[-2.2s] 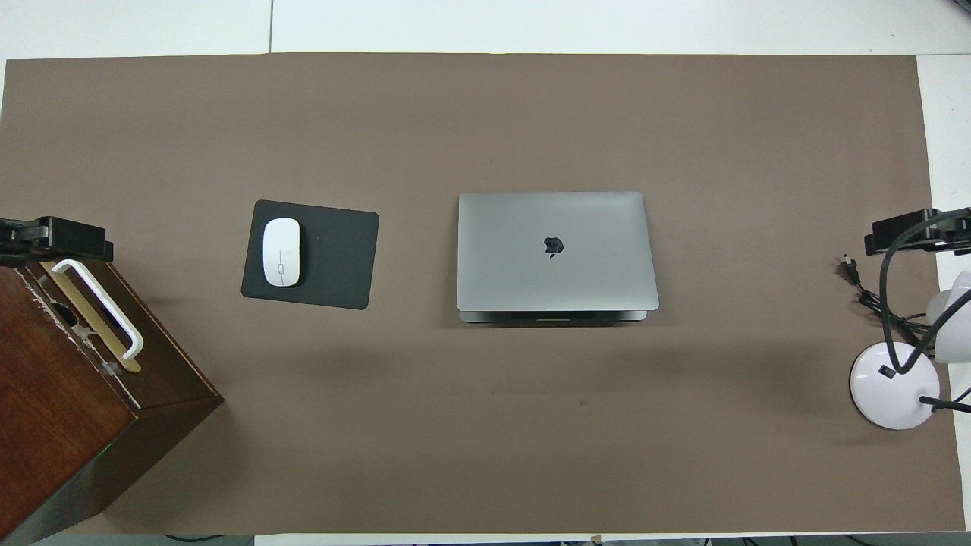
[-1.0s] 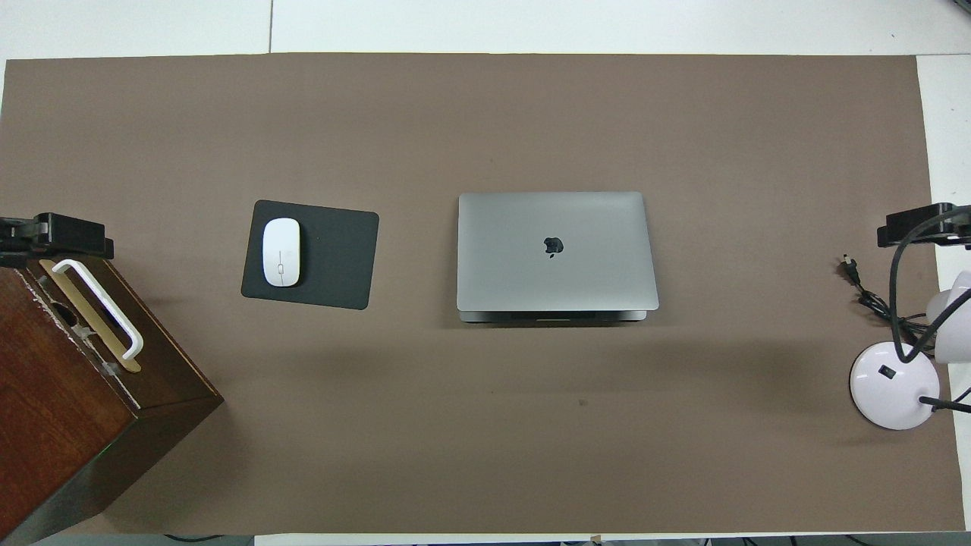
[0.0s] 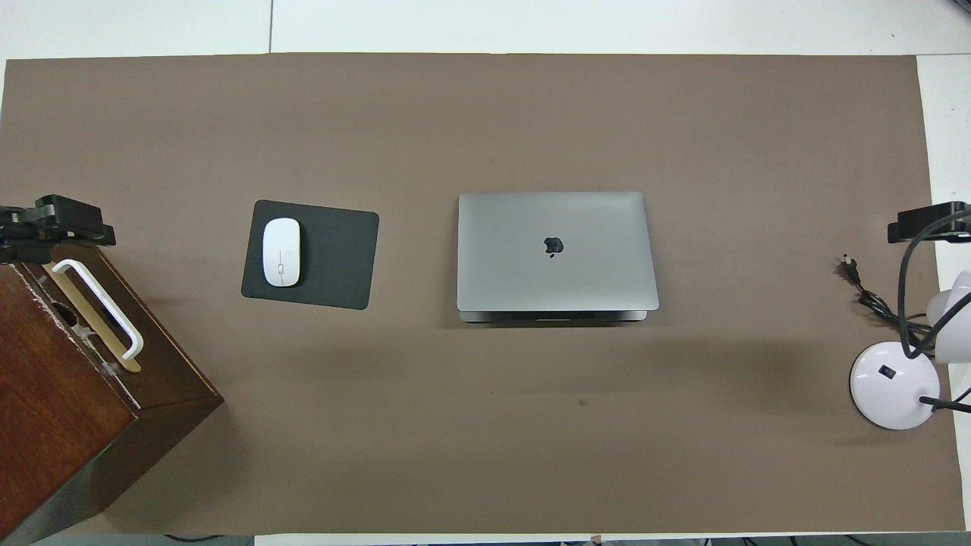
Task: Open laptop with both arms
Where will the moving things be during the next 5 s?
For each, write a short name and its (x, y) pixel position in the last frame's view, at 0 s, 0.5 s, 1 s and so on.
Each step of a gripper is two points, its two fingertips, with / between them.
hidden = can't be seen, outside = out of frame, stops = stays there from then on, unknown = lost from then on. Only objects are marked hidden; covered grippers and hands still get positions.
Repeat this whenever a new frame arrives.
robot's left gripper: (106, 235)/(41, 253) (99, 236)/(98, 236) (140, 226)/(139, 226) (193, 222)/(192, 222) (293, 227)/(292, 227) (365, 268)/(364, 268) (401, 301)/(401, 301) (429, 327)/(428, 327) (447, 340)/(447, 340) (453, 337)/(453, 337) (462, 325)/(461, 325)
robot's right gripper: outside/(895, 232) outside/(902, 232) outside/(898, 233) (920, 232)/(853, 227) (843, 246)/(790, 236) (743, 259)/(696, 240) (675, 286)/(636, 260) (632, 320)/(596, 295) (617, 343)/(582, 318) (613, 352)/(578, 327) (609, 350)/(574, 324)

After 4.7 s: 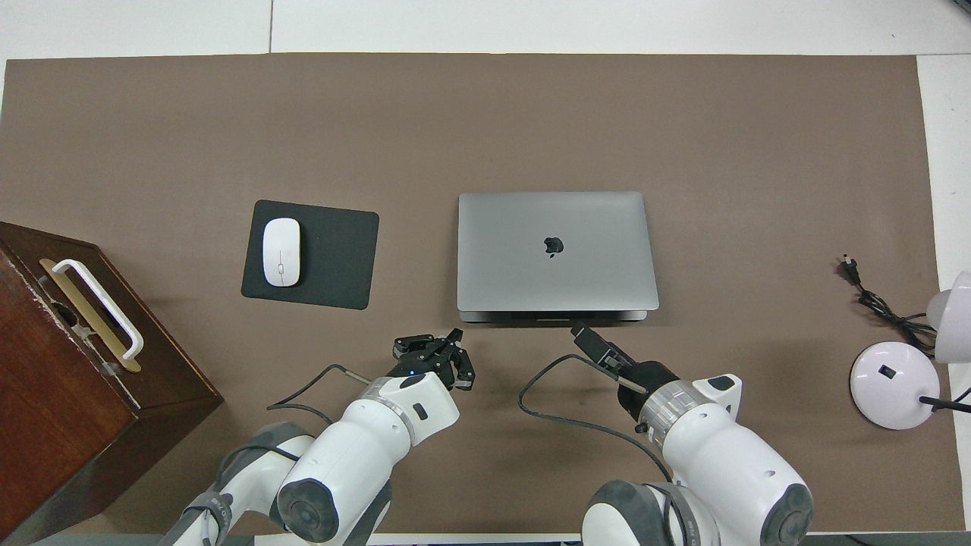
robot's left gripper: (459, 331)/(458, 331) (466, 319)/(465, 319) (470, 314)/(470, 314) (473, 305)/(472, 304) (466, 297)/(466, 297) stops
robot's right gripper: (612, 352)/(577, 327) (609, 350)/(573, 324) (608, 349)/(572, 324) (607, 348)/(572, 323) (606, 346)/(570, 320) (603, 342)/(567, 316) (596, 325)/(561, 298) (594, 308)/(560, 280) (583, 300)/(549, 272) (573, 287)/(538, 259) (567, 269)/(532, 238)

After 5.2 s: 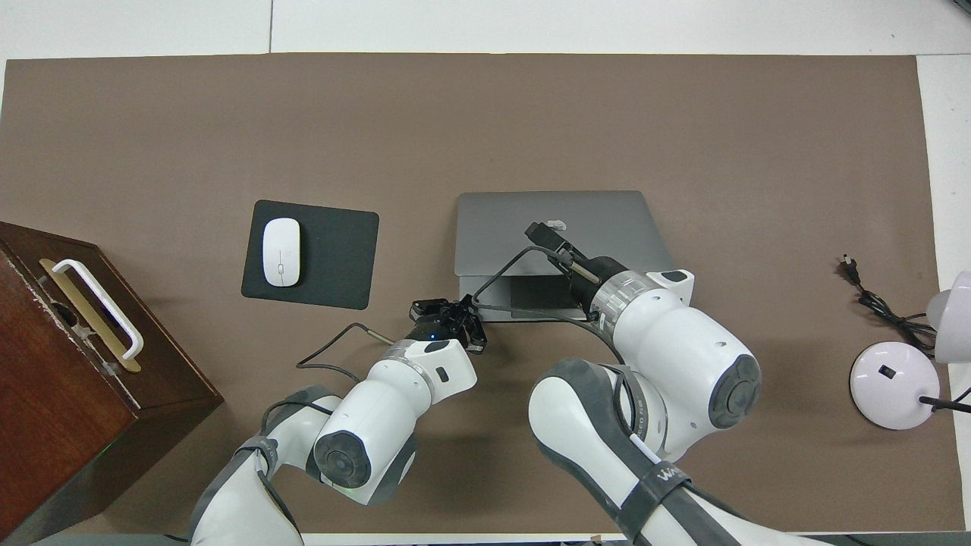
silver laptop: (560, 256) (560, 255) (559, 250) (560, 232) stops
robot's left gripper: (470, 297)/(470, 297) (470, 297)/(470, 296) (470, 297)/(470, 296) (470, 297)/(470, 296) (470, 297)/(470, 296) (470, 297)/(470, 296) (471, 296)/(470, 296) (475, 289)/(475, 289) (483, 274)/(483, 274) (469, 261)/(469, 261) (447, 267)/(447, 267)
robot's right gripper: (565, 253)/(532, 220) (568, 216)/(535, 181) (562, 190)/(527, 155) (571, 158)/(534, 122) (580, 140)/(543, 103) (579, 122)/(540, 84) (604, 98)/(562, 61) (642, 94)/(593, 58) (735, 125)/(674, 97) (942, 174)/(854, 172) outside

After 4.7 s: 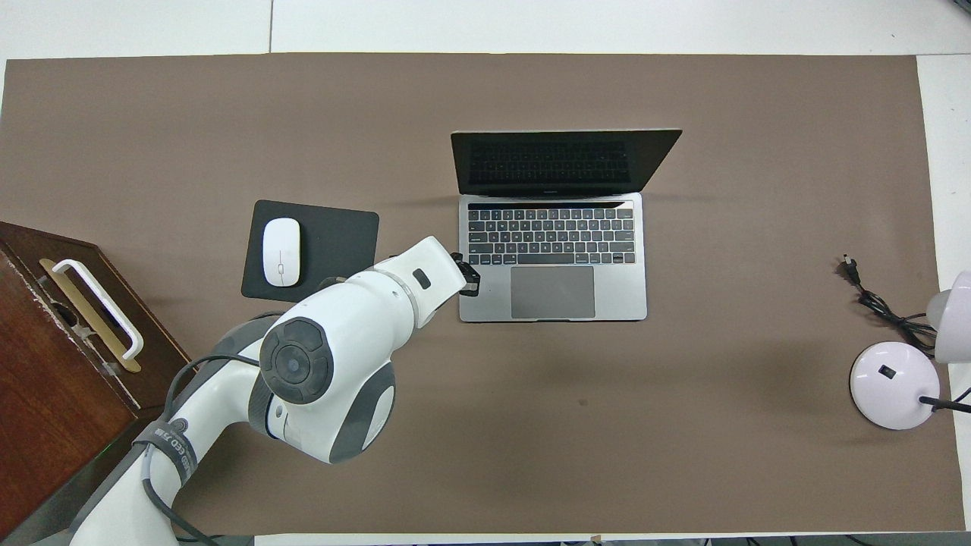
robot's left gripper: (458, 257)/(458, 257) (423, 265)/(422, 265) (355, 252)/(355, 252) (248, 249)/(247, 249) (176, 247)/(131, 245) (128, 243)/(52, 247) (102, 224)/(21, 229) (72, 232)/outside (83, 236)/outside (97, 242)/(14, 246) (96, 241)/(13, 245)
robot's right gripper: outside outside outside/(912, 202) (933, 201)/(854, 202) (926, 222)/(848, 217) stops

